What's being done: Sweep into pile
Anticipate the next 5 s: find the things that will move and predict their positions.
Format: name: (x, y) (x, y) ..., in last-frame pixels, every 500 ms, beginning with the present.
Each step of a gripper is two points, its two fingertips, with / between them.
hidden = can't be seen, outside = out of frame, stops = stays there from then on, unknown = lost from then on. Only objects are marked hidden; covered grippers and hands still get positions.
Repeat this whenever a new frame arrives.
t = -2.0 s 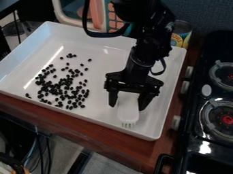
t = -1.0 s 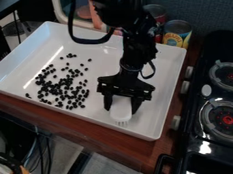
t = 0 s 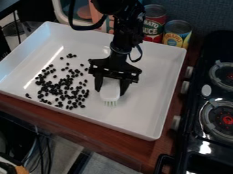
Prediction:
white scrub brush: (110, 88) (103, 84) (94, 84) (82, 88) (81, 88) (88, 81) (98, 70) (108, 59) (108, 48) (99, 51) (95, 54)
black robot gripper: (98, 91)/(121, 95) (90, 89)/(114, 90) (82, 90)/(105, 88) (71, 95)/(92, 89) (70, 96)/(92, 88) (77, 88)/(98, 80) (87, 77)/(107, 69) (98, 67)/(116, 57) (100, 57)/(114, 45) (92, 60)/(105, 48) (87, 64)/(99, 52)

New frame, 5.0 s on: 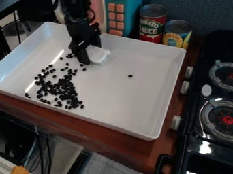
white scrub brush: (95, 54) (87, 64) (84, 74) (83, 80) (83, 84) (80, 84) (79, 89) (87, 84) (109, 67) (126, 72) (143, 78)
black beans: (59, 86) (59, 87) (58, 92) (56, 96) stops
large white tray: (93, 76) (93, 76) (94, 81) (94, 84) stops
black robot gripper: (87, 64)/(99, 52) (79, 75)/(92, 62) (76, 85)/(90, 71) (74, 92)/(90, 77) (74, 97)/(90, 81) (71, 97)/(86, 80) (69, 102)/(85, 85) (76, 96)/(93, 80) (99, 78)/(115, 62) (115, 82)/(133, 68) (131, 87)/(150, 74)

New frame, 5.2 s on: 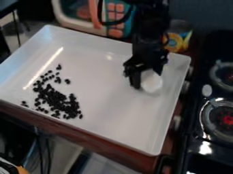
white scrub brush: (149, 80) (146, 82) (105, 84) (88, 87) (86, 83) (103, 75) (100, 80) (85, 82) (69, 84) (74, 70) (76, 63)
black robot gripper: (137, 89)/(157, 77) (133, 90)/(154, 78) (94, 92)/(113, 80) (75, 96)/(97, 83) (73, 93)/(95, 79) (92, 85)/(112, 71) (89, 89)/(108, 76) (72, 91)/(93, 78) (56, 93)/(77, 80) (63, 80)/(82, 65) (68, 74)/(82, 58)

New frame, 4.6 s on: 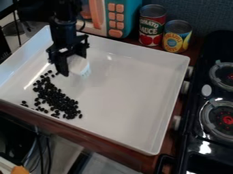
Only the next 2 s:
white scrub brush: (76, 65) (76, 63) (75, 62) (70, 65) (64, 73)
black robot gripper: (66, 76)/(84, 60) (68, 74)/(82, 58) (67, 73)/(78, 58) (62, 77)/(72, 61) (56, 86)/(67, 69)

